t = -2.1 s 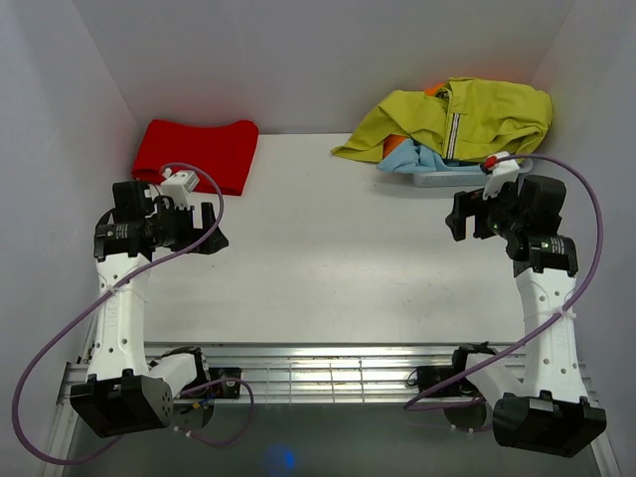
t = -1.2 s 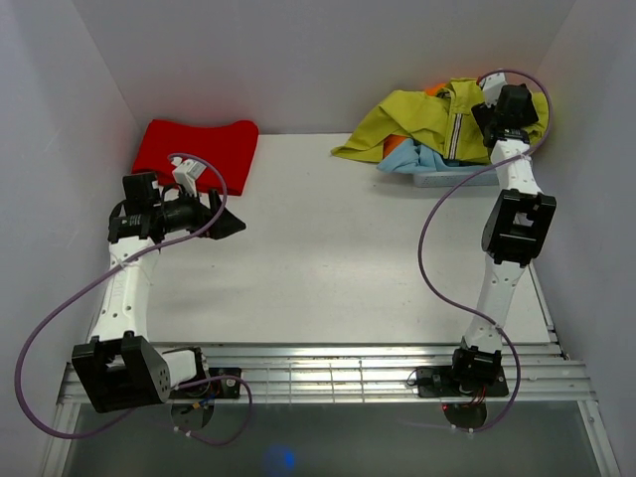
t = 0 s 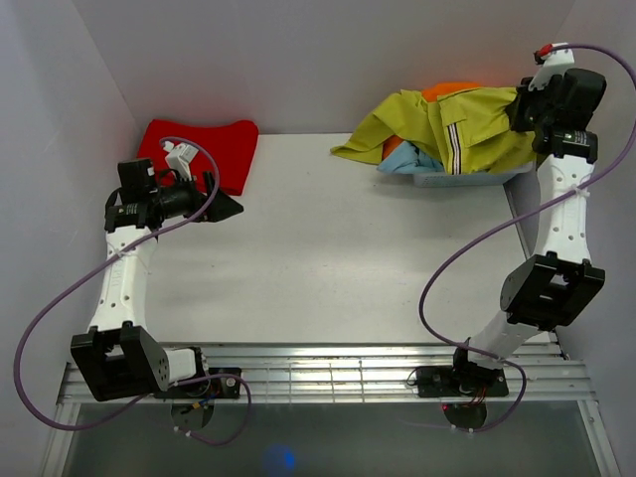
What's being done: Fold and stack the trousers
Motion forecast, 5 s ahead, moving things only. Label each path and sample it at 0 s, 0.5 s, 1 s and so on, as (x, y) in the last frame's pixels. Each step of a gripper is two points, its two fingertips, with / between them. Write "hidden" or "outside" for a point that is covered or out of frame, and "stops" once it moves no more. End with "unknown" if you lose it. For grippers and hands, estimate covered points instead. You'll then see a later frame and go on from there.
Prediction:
yellow-green trousers: (452, 128) (425, 91) (366, 89) (380, 174) (429, 280) (449, 300) (445, 299) (422, 295) (394, 289) (393, 288) (391, 281)
robot's left gripper: (223, 206)/(243, 207) (218, 197)/(240, 199) (209, 188)/(234, 193) (214, 195)/(238, 205) (262, 249)/(275, 271) (319, 269)/(322, 298) (333, 253)/(335, 262) (239, 252)/(239, 252) (216, 261)/(216, 261) stops
robot's right gripper: (510, 108)/(510, 108) (478, 23)/(479, 23) outside (415, 56)/(416, 55) (488, 232)/(508, 229) (446, 235)/(482, 214) (468, 245)/(492, 237) (430, 252)/(443, 246) (371, 279)/(378, 269) (349, 297)/(359, 286) (352, 283)/(352, 283)

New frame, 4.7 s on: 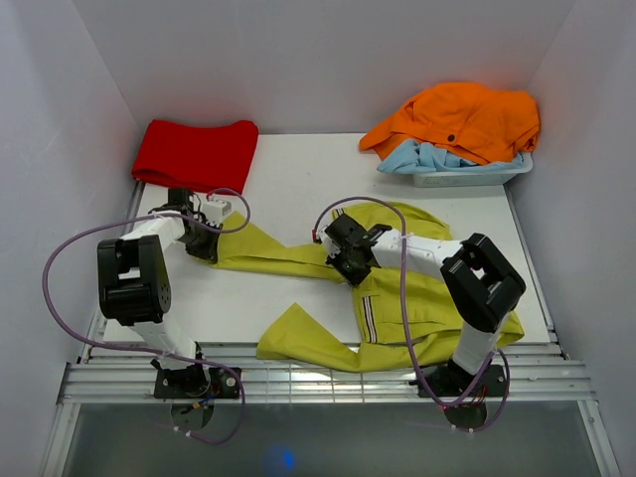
yellow-green trousers: (393, 288) (390, 277) (437, 256) (442, 258) (445, 258) (439, 262) (409, 275) (374, 280) (363, 275) stops
robot's left gripper: (215, 261)/(215, 261) (186, 257)/(186, 257) (182, 243)/(182, 243) (228, 234)/(242, 250) (290, 298)/(288, 324) (301, 314)/(300, 318) (216, 283)/(216, 283) (145, 280)/(145, 280) (145, 214)/(166, 231) (199, 206)/(219, 218) (206, 213)/(206, 213)
robot's right gripper: (352, 283)/(352, 283) (378, 227)/(378, 227) (518, 230)/(518, 230) (546, 235)/(546, 235) (547, 236)/(547, 236) (548, 238)/(548, 238) (547, 241)/(547, 241) (525, 266)/(525, 266) (525, 272)/(525, 272) stops

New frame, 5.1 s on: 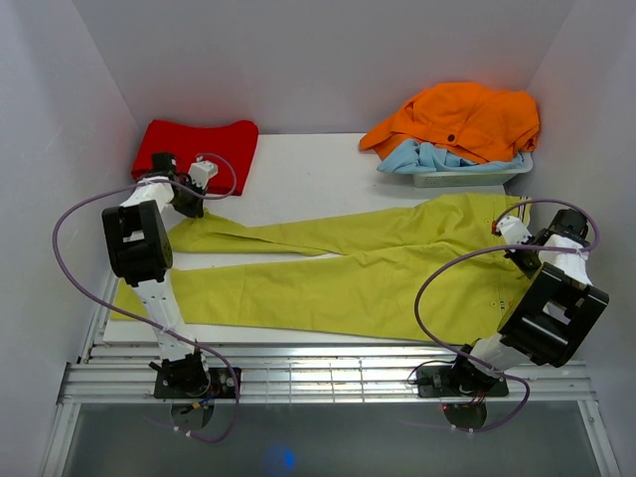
yellow-green trousers: (363, 275) (348, 277) stops
robot's left gripper: (201, 215)/(201, 215) (147, 193)/(147, 193) (151, 180)/(151, 180) (142, 186)/(161, 188) (162, 191)/(178, 194) (176, 226)/(185, 227) (162, 239)/(178, 243) (134, 270)/(153, 284) (138, 285)/(154, 300) (105, 257)/(125, 266) (149, 191)/(168, 194)
robot's right gripper: (528, 275)/(528, 275) (528, 275)/(528, 275) (533, 278)/(534, 277) (527, 248)/(553, 230) (499, 215)/(514, 207) (486, 243)/(494, 237) (502, 245)/(509, 237) (524, 321)/(533, 295) (528, 362)/(545, 343) (535, 341)/(549, 326) (522, 260)/(531, 239)

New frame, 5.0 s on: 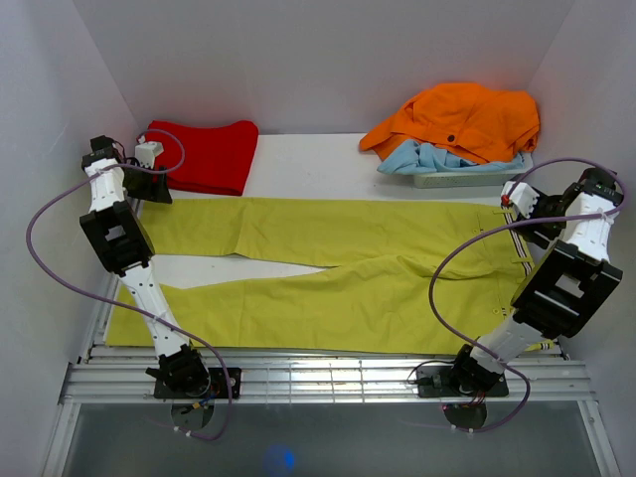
robot's left gripper: (155, 197)/(172, 200) (152, 208)/(167, 215) (157, 195)/(170, 205) (159, 198)/(171, 207) (160, 205)/(171, 214) (159, 214)/(170, 223) (155, 206)/(167, 216) (153, 203)/(166, 214) (145, 189)/(156, 202) (150, 202)/(160, 215) (149, 207)/(159, 219)
robot's right gripper: (524, 239)/(534, 219) (523, 231)/(530, 212) (519, 226)/(524, 206) (502, 225)/(506, 203) (491, 237)/(493, 219) (499, 225)/(499, 205) (493, 227)/(494, 205) (491, 226)/(490, 217) (491, 221)/(491, 221) stops

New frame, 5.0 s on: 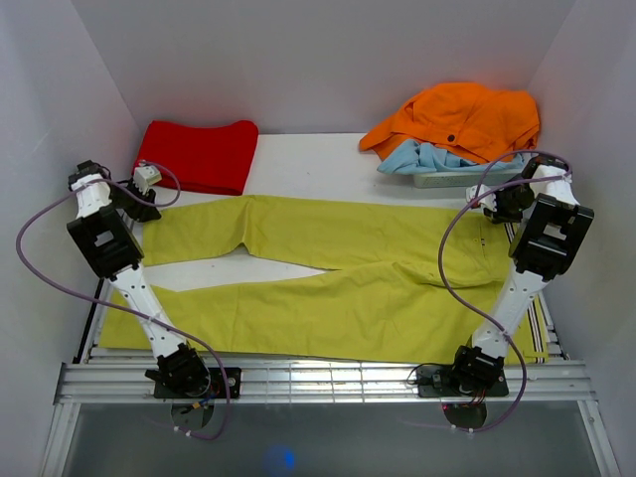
yellow-green trousers: (346, 283) (348, 276) (341, 285) (340, 297) (347, 308) (348, 312) (348, 313) (347, 313) (347, 312) (345, 307) (342, 299)
robot's left gripper: (156, 210)/(162, 217) (155, 204)/(155, 204) (120, 190)/(120, 190) (118, 273)/(118, 273) (120, 322)/(120, 322) (122, 338)/(137, 347) (97, 310)/(119, 317) (118, 291)/(133, 293) (122, 294)/(136, 295) (134, 295)/(134, 295) (122, 262)/(124, 262)
robot's right gripper: (494, 223)/(494, 223) (504, 193)/(504, 193) (533, 193)/(533, 193) (542, 264)/(542, 264) (528, 316)/(528, 316) (524, 331)/(524, 331) (528, 321)/(528, 321) (531, 319)/(531, 319) (531, 320)/(531, 320) (532, 322)/(532, 322) (523, 323)/(523, 323)

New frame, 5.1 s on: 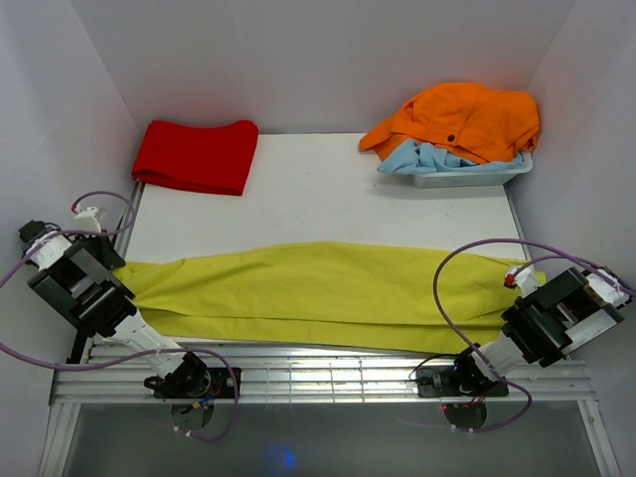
yellow-green trousers: (341, 297) (350, 268) (350, 264) (350, 263) (350, 263) (349, 263) (343, 265) (336, 271) (340, 278) (334, 276) (338, 281)
robot's left gripper: (122, 262)/(124, 262) (134, 238)/(146, 236) (122, 211)/(147, 222) (158, 269)/(170, 288) (145, 256)/(154, 280) (148, 279)/(149, 283) (125, 242)/(125, 242) (115, 261)/(115, 261) (124, 287)/(124, 287) (106, 245)/(106, 245) (121, 311)/(121, 311)
robot's right gripper: (523, 323)/(523, 323) (526, 288)/(526, 288) (530, 273)/(530, 273) (525, 276)/(525, 276) (525, 274)/(525, 274) (529, 272)/(529, 272) (542, 250)/(542, 250) (523, 299)/(523, 299) (521, 313)/(521, 313) stops

